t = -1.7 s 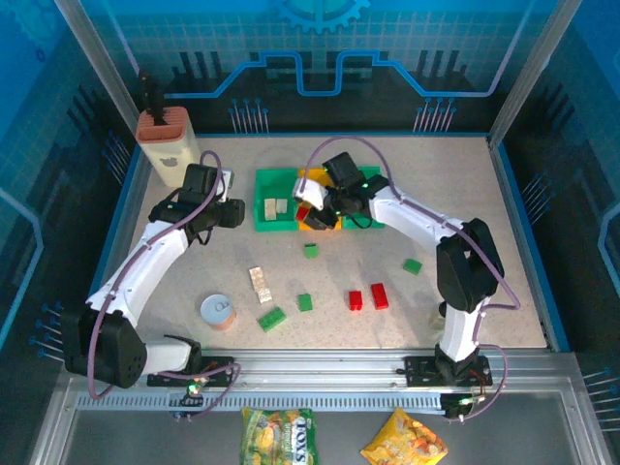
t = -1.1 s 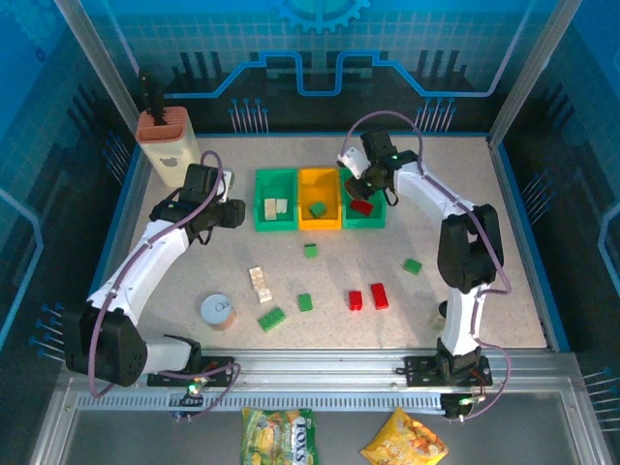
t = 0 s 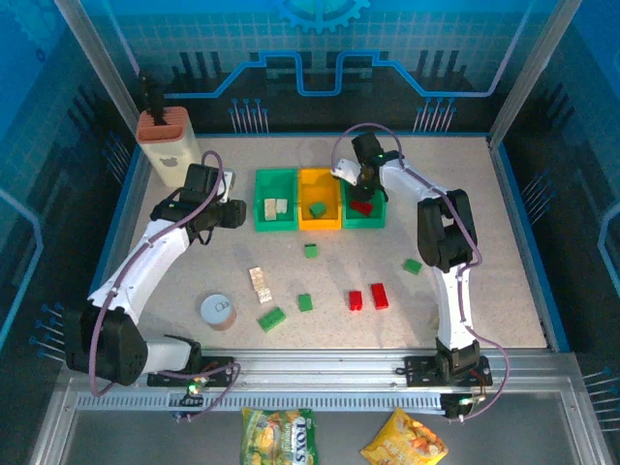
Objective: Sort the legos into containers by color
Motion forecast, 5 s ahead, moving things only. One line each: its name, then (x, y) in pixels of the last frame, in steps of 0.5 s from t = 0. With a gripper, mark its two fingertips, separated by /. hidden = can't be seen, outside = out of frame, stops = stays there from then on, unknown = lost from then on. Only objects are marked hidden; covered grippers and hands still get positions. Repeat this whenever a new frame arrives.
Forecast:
robot's right gripper: (356, 196)/(361, 186) (356, 195)/(363, 184) (356, 194)/(364, 184) (362, 219)/(373, 214) (381, 260)/(393, 258) (405, 258)/(423, 262) (404, 260)/(424, 270) (404, 266)/(421, 274) (406, 266)/(419, 272) (388, 234)/(403, 236) (335, 205)/(349, 203)

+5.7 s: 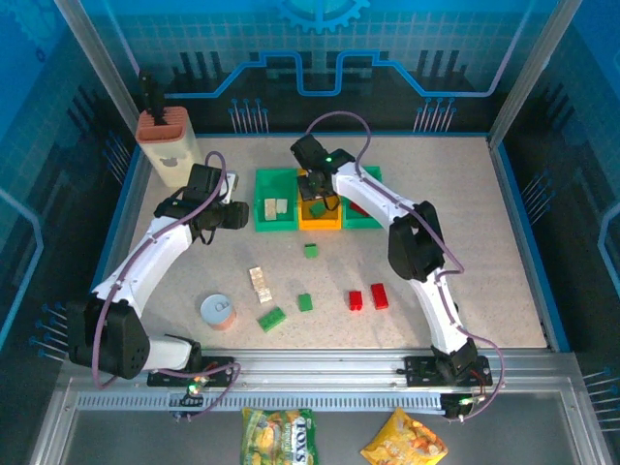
robot's left gripper: (224, 212)/(242, 214) (224, 212)/(242, 214) (224, 212)/(242, 214) (224, 212)/(242, 214) (225, 212)/(242, 214) (225, 212)/(242, 214) (225, 212)/(243, 214) (229, 215)/(246, 217) (235, 214)/(253, 214) (244, 256)/(263, 254) (245, 282)/(264, 278)
robot's right gripper: (309, 194)/(321, 191) (310, 197)/(325, 195) (309, 197)/(325, 195) (312, 186)/(328, 183) (332, 193)/(347, 189) (337, 198)/(349, 196) (340, 200)/(347, 200) (343, 204)/(351, 205) (340, 196)/(353, 196) (348, 207)/(361, 208) (350, 212)/(363, 212)

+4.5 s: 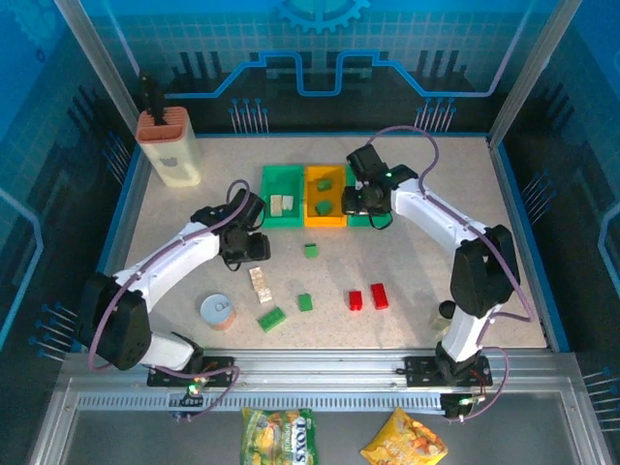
long white lego brick: (258, 278) (258, 278) (258, 278) (258, 279) (267, 257) (277, 220) (286, 187) (286, 184) (288, 187) (290, 188) (293, 190)
robot's left gripper: (244, 256)/(262, 254) (245, 282)/(264, 278) (251, 284)/(267, 280) (254, 283)/(265, 281) (262, 264)/(272, 262) (271, 223)/(281, 222) (280, 186)/(290, 186) (281, 185)/(291, 185) (282, 187)/(295, 187) (281, 194)/(294, 193) (277, 199)/(290, 198)
robot's right gripper: (348, 208)/(361, 208) (350, 212)/(363, 212) (349, 212)/(362, 213) (351, 212)/(364, 212) (357, 214)/(370, 214) (361, 239)/(376, 236) (368, 245)/(383, 242) stops

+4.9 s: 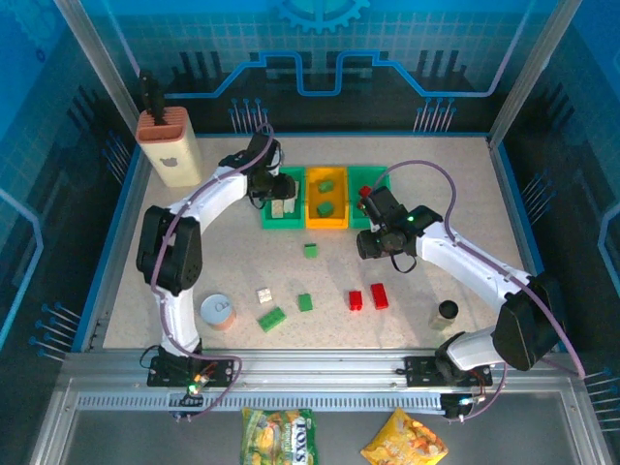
robot's left gripper: (278, 194)/(290, 193) (271, 232)/(286, 231) (257, 274)/(275, 272) (258, 295)/(276, 292) (260, 301)/(274, 299) (263, 296)/(275, 295) (273, 262)/(284, 261) (272, 213)/(284, 213) (278, 182)/(289, 183) (274, 183)/(285, 184) (273, 184)/(285, 185)

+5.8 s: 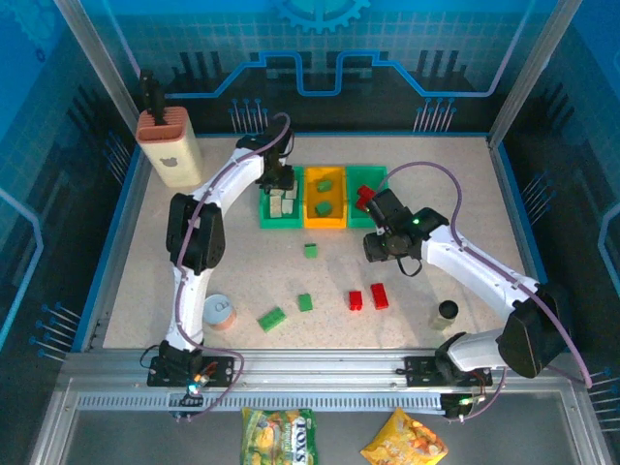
small green lego brick: (310, 250) (310, 250) (310, 250) (310, 250) (310, 250) (310, 250) (310, 249) (311, 246) (317, 232) (323, 209) (321, 193)
robot's left gripper: (273, 185)/(286, 186) (259, 195)/(273, 196) (220, 203)/(235, 202) (215, 213)/(229, 212) (217, 210)/(232, 209) stops
robot's right gripper: (373, 250)/(389, 247) (365, 249)/(381, 246) (348, 252)/(361, 249) (308, 250)/(323, 246) (304, 244)/(321, 243) (304, 247)/(318, 246) (305, 247)/(317, 246) (307, 246)/(318, 245) (313, 231)/(325, 230) (319, 203)/(330, 203) (317, 188)/(327, 188)

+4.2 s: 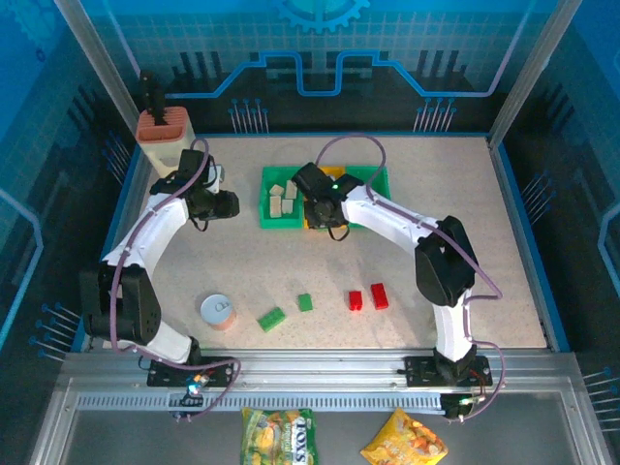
small green lego brick: (321, 224) (323, 201) (320, 190) (318, 194) (319, 197) hidden hidden hidden hidden (319, 197) (319, 197)
robot's right gripper: (317, 220)/(328, 219) (321, 196)/(332, 196) (314, 185)/(323, 185) (312, 186)/(323, 187) (313, 186)/(325, 187) (315, 191)/(327, 187) (300, 224)/(305, 212) (285, 275)/(279, 260) (282, 308)/(272, 294) (283, 324)/(271, 310) (282, 325)/(274, 314)

